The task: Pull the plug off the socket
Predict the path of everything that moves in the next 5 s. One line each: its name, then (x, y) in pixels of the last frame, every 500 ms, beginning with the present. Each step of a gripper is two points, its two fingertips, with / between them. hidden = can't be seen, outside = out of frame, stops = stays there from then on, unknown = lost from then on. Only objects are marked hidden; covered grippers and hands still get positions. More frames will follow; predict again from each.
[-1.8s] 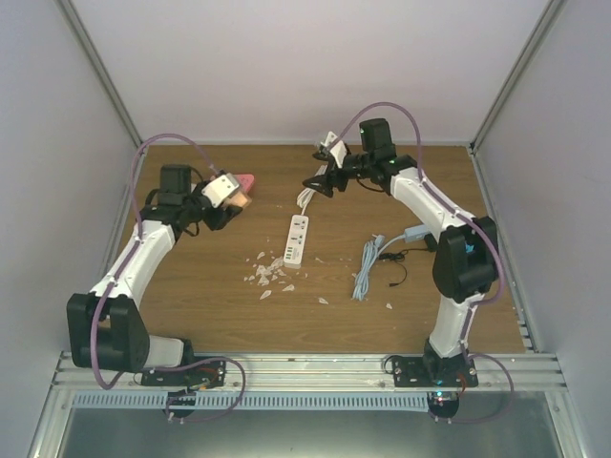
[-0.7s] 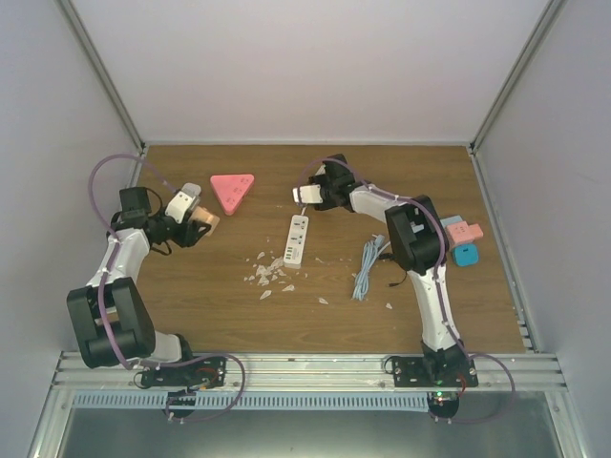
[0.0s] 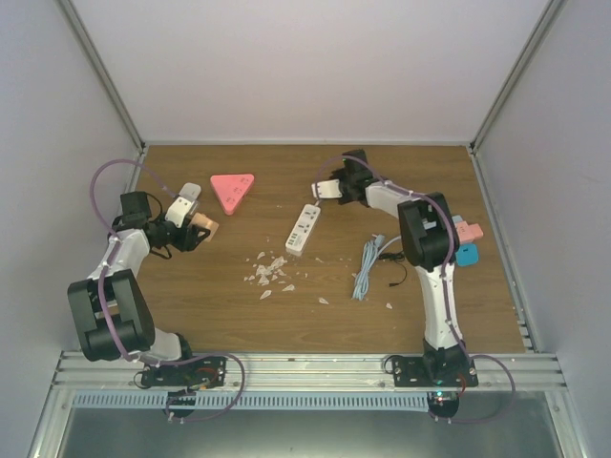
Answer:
tan cube adapter: (203, 227) (191, 224) (186, 228) (183, 228) (182, 228) (182, 228) (182, 228) (182, 228) (182, 228) hidden (182, 228)
white power strip: (303, 229) (343, 211) (363, 207) stops
light blue power strip: (432, 229) (432, 229) (432, 229) (432, 229) (432, 229) (432, 229) (433, 228) (421, 231) (384, 238) (344, 246) (344, 246)
pink cube socket: (458, 235) (458, 235) (458, 235) (458, 235) (458, 235) (458, 235) (460, 235) (446, 239) (408, 247) (368, 254) (368, 254)
bright blue square plug: (465, 255) hidden hidden (465, 255) (465, 255) (465, 255) (464, 255) (451, 258) (414, 267) (372, 277) (372, 277)
black corded adapter: hidden (433, 242) (433, 242) (433, 242) (433, 242) (433, 242) (433, 241) (421, 245) (383, 252) (342, 260) (342, 260)
small pink plug: (475, 232) (475, 232) hidden (475, 232) (475, 232) (475, 232) (477, 234) (463, 236) (426, 244) (386, 253) (386, 253)
robot's left gripper: (193, 223)/(207, 232) (182, 219)/(197, 227) (175, 224)/(190, 231) (167, 216)/(193, 229) (245, 197)/(263, 224) (335, 250)/(343, 280) (355, 268)/(363, 296) (330, 262)/(331, 265) (275, 267)/(276, 270) (229, 260)/(232, 272) (287, 226)/(289, 253)
robot's right gripper: (333, 187)/(332, 181) (390, 188)/(391, 182) (421, 194)/(422, 188) (419, 208)/(428, 184) (417, 208)/(428, 179) (434, 227)/(446, 200) (435, 235)/(446, 208) (420, 233)/(428, 206) (417, 238)/(424, 212) (412, 239)/(420, 214) (408, 249)/(416, 225)

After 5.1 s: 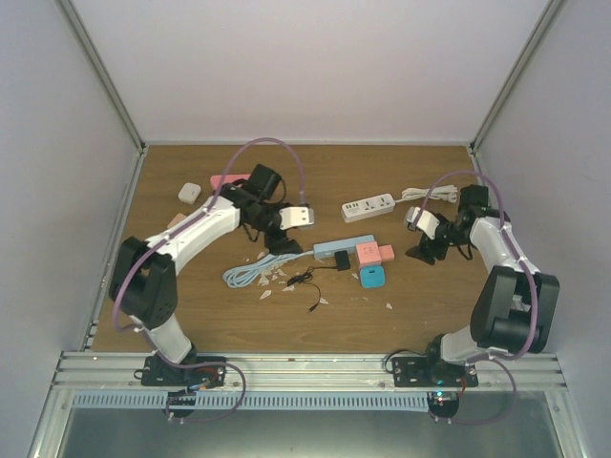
light blue power strip: (344, 246) (344, 246) (345, 248) (341, 264) (338, 267) (335, 270) (333, 270) (330, 268) stops
pink cube socket: (368, 254) (368, 254) (368, 256) (365, 271) (362, 271) (359, 271) (358, 270) (354, 266) (350, 262) stops
bright blue square plug: (372, 277) (372, 277) (372, 278) (366, 291) (364, 290) (361, 289) (360, 287) (355, 278) (350, 268) (350, 266) (350, 261)
black corded adapter: (342, 260) (342, 260) (343, 261) (339, 275) (335, 277) (332, 278) (331, 277) (327, 271) (322, 265) stops
small pink plug: (386, 253) (386, 253) (387, 256) (386, 275) hidden hidden hidden hidden hidden (368, 264) (369, 264)
robot's left gripper: (298, 227)/(300, 252) (322, 241)/(324, 258) (323, 246)/(324, 253) (320, 263)/(320, 269) (315, 264)/(314, 267) (314, 265)/(314, 269) (313, 265)/(313, 268) (296, 229)/(297, 240) (305, 240)/(304, 262) (323, 250)/(321, 269) (323, 260)/(323, 267)
robot's right gripper: (407, 253)/(415, 228) (404, 260)/(413, 235) (403, 262)/(412, 237) (401, 266)/(409, 237) (390, 287)/(392, 258) (377, 288)/(377, 268) (375, 281)/(374, 271) (372, 279)/(373, 270) (366, 272)/(366, 264) (365, 270)/(364, 262) (366, 272)/(365, 254)

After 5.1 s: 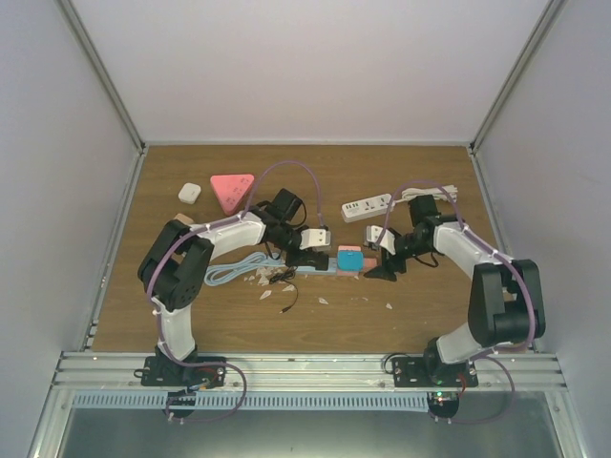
bright blue square plug: (349, 260) (349, 257) (349, 253) (349, 253) (349, 253) (349, 253) (348, 246) (343, 232) (341, 233) (342, 236) (339, 232)
robot's left gripper: (323, 259)/(323, 266) (323, 258)/(323, 265) (324, 258)/(323, 265) (323, 258)/(323, 265) (323, 258)/(323, 266) (323, 257)/(323, 267) (318, 245)/(319, 270) (316, 208)/(313, 241) (331, 223)/(325, 249) (335, 232)/(334, 240) (328, 221)/(328, 228)
robot's right gripper: (365, 275)/(365, 246) (354, 275)/(355, 244) (348, 271)/(348, 248) (347, 270)/(347, 251) (347, 272)/(347, 245) (347, 265)/(347, 246) (345, 259)/(345, 240) (340, 241)/(338, 225) (340, 240)/(336, 228) (340, 243)/(335, 232) (342, 252)/(341, 222)

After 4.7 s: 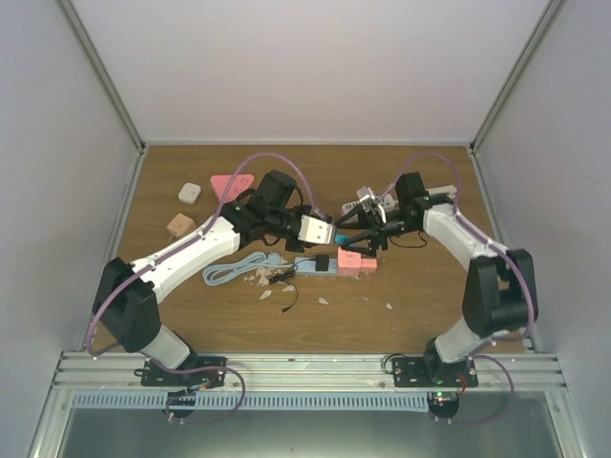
bright blue square plug: (339, 237) (339, 227) (335, 224) (319, 217) (246, 190) hidden hidden hidden hidden hidden (163, 197)
robot's left gripper: (332, 233)/(331, 240) (329, 220)/(329, 226) (327, 224)/(326, 230) (315, 218)/(315, 225) (239, 180)/(243, 185) (164, 180)/(168, 183) (153, 183)/(157, 187) (158, 190)/(169, 202) (159, 162)/(184, 187) (249, 191)/(259, 221) (307, 232)/(308, 259)
robot's right gripper: (342, 246)/(336, 225) (332, 249)/(334, 218) (330, 234)/(332, 219) (331, 223)/(334, 204) (332, 223)/(341, 188) (340, 214)/(360, 183) (344, 216)/(365, 186) (342, 222)/(362, 192) (341, 237)/(355, 204) (343, 261)/(347, 231) (343, 273)/(344, 246)

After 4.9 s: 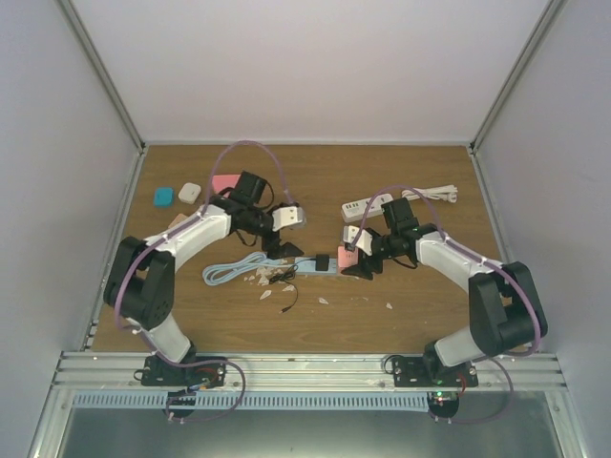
light blue power strip: (327, 266) (327, 267) (327, 267) (323, 268) (319, 268) stops
black corded adapter: (322, 262) (322, 262) (322, 262) (318, 264) (314, 264) (313, 260) (304, 249) (237, 208) (172, 177) (154, 231) (162, 265)
robot's left gripper: (301, 226)/(302, 254) (323, 252)/(322, 270) (324, 258)/(324, 266) (322, 259)/(322, 266) (316, 258)/(316, 266) (316, 259)/(315, 267) (321, 244)/(319, 253) (242, 178)/(245, 186) (177, 162)/(183, 169) (149, 218)/(154, 225) (163, 244)/(172, 258)
robot's right gripper: (342, 272)/(344, 245) (342, 272)/(343, 251) (342, 271)/(342, 250) (340, 272)/(341, 252) (336, 273)/(336, 252) stops

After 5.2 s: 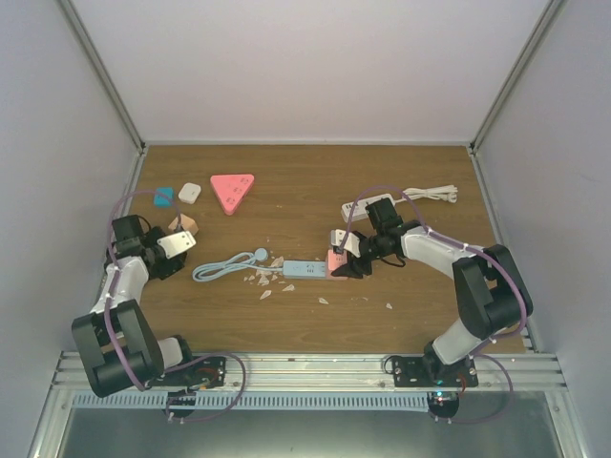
small pink plug: hidden hidden hidden (358, 269) (358, 269) (359, 270) (378, 274) (386, 257) (374, 229) (337, 218) (329, 217)
robot's left gripper: (165, 237)/(180, 261) (215, 216)/(226, 248) (282, 236)/(284, 270) (324, 243)/(322, 274) (336, 253)/(333, 280) (337, 255)/(335, 274) (341, 255)/(339, 275) (339, 251)/(337, 274) (333, 221)/(335, 249) (321, 213)/(324, 220) (323, 216)/(324, 219)
robot's right gripper: (334, 274)/(333, 254) (337, 281)/(336, 251) (347, 278)/(347, 247) (356, 280)/(356, 258) (355, 276)/(355, 264) (356, 275)/(356, 266) (374, 277)/(375, 269) (385, 269)/(386, 260) (374, 237)/(376, 228) (335, 225)/(337, 214) (323, 224)/(324, 213)

